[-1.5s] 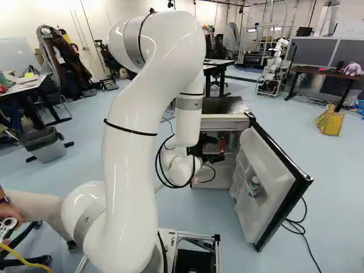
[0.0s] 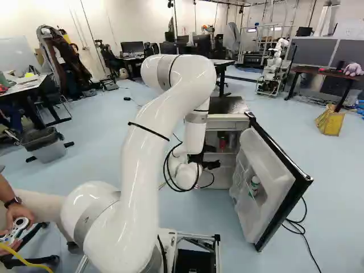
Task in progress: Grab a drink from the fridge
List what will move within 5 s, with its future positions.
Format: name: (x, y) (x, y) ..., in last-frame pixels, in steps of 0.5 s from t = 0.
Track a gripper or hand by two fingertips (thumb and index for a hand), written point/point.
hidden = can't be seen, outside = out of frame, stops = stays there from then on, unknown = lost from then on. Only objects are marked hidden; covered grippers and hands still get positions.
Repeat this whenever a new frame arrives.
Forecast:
robot gripper: (199, 159)/(218, 162) (200, 158)/(219, 161) (201, 158)/(219, 160) (202, 157)/(220, 159) (202, 155)/(220, 158) (204, 154)/(221, 156) (204, 153)/(222, 154) stops
hand on the right: (9, 229)/(28, 227) (8, 232)/(29, 231) (7, 236)/(29, 234) (7, 237)/(30, 235) (8, 237)/(31, 235) (8, 237)/(32, 235) (10, 237)/(32, 235) (11, 236)/(32, 235) (12, 235)/(32, 235) (18, 228)/(32, 235) (18, 228)/(32, 235)
hand on the left: (7, 232)/(19, 242) (6, 235)/(19, 245) (4, 238)/(18, 248) (4, 239)/(19, 249) (5, 239)/(20, 249) stops

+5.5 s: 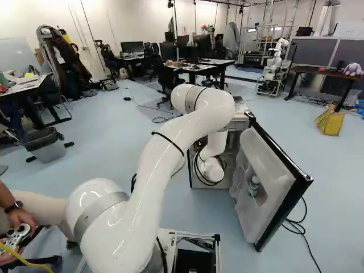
robot gripper: (205, 150)/(222, 151) (205, 150)/(222, 151) (204, 149)/(221, 150) (203, 147)/(220, 148) (202, 146)/(219, 147) (202, 145)/(218, 146) (201, 144)/(217, 145) (201, 144)/(217, 145) (201, 144)/(217, 145) stops
hand on the right: (17, 229)/(32, 235) (15, 231)/(32, 235) (14, 233)/(32, 235) (14, 233)/(32, 235) (13, 233)/(32, 234) (12, 233)/(32, 234) (12, 234)/(32, 234) (11, 234)/(32, 234) (10, 234)/(32, 234) (8, 234)/(32, 235) (6, 235)/(32, 235)

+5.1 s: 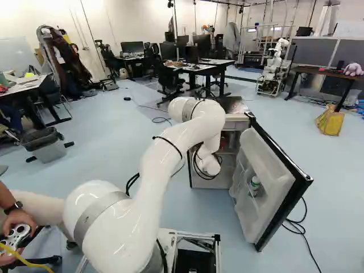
robot gripper: (202, 147)/(219, 148) (203, 149)/(220, 150) (203, 150)/(220, 151) (204, 151)/(221, 152) (204, 151)/(221, 152) (205, 152)/(222, 153) (207, 152)/(224, 155) (209, 153)/(226, 155) stops

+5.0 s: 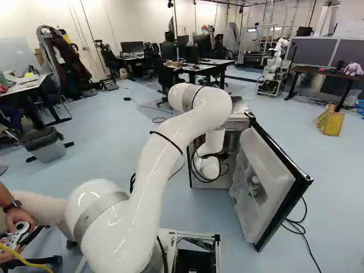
robot gripper: (211, 151)/(228, 154) (211, 149)/(227, 152) (211, 147)/(227, 150) (212, 145)/(228, 148) (213, 144)/(229, 146) (213, 142)/(229, 145) stops

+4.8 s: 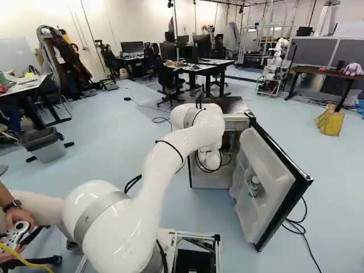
hand on the right: (10, 231)/(31, 231) (10, 231)/(31, 231) (9, 231)/(31, 231) (8, 232)/(30, 231) (6, 232)/(30, 231) (5, 231)/(30, 231) (4, 231)/(30, 231) (3, 232)/(29, 231) (2, 233)/(29, 232) (3, 230)/(28, 230) (13, 218)/(34, 220)
hand on the left: (6, 239)/(23, 246) (6, 239)/(23, 246) (6, 239)/(22, 246) (5, 239)/(22, 246) (5, 239)/(21, 246) (4, 239)/(21, 246) (4, 239)/(21, 246) (3, 240)/(20, 247) (3, 241)/(18, 248) (5, 238)/(16, 247) (14, 227)/(23, 237)

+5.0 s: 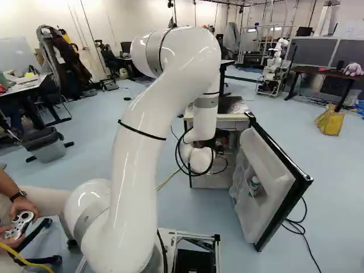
red soda can: (216, 148) (213, 150) (209, 148) (208, 145) (207, 142) (206, 140) (206, 138) (206, 131) (206, 124) (207, 117) (207, 113)
robot gripper: (211, 146)/(222, 147) (208, 147)/(219, 148) (203, 146)/(215, 147) (201, 143)/(214, 144) (201, 140)/(214, 141) (200, 137)/(214, 138) (200, 134)/(213, 135) (200, 128)/(214, 129) (200, 121)/(214, 122) (200, 115)/(214, 115) (200, 111)/(214, 111)

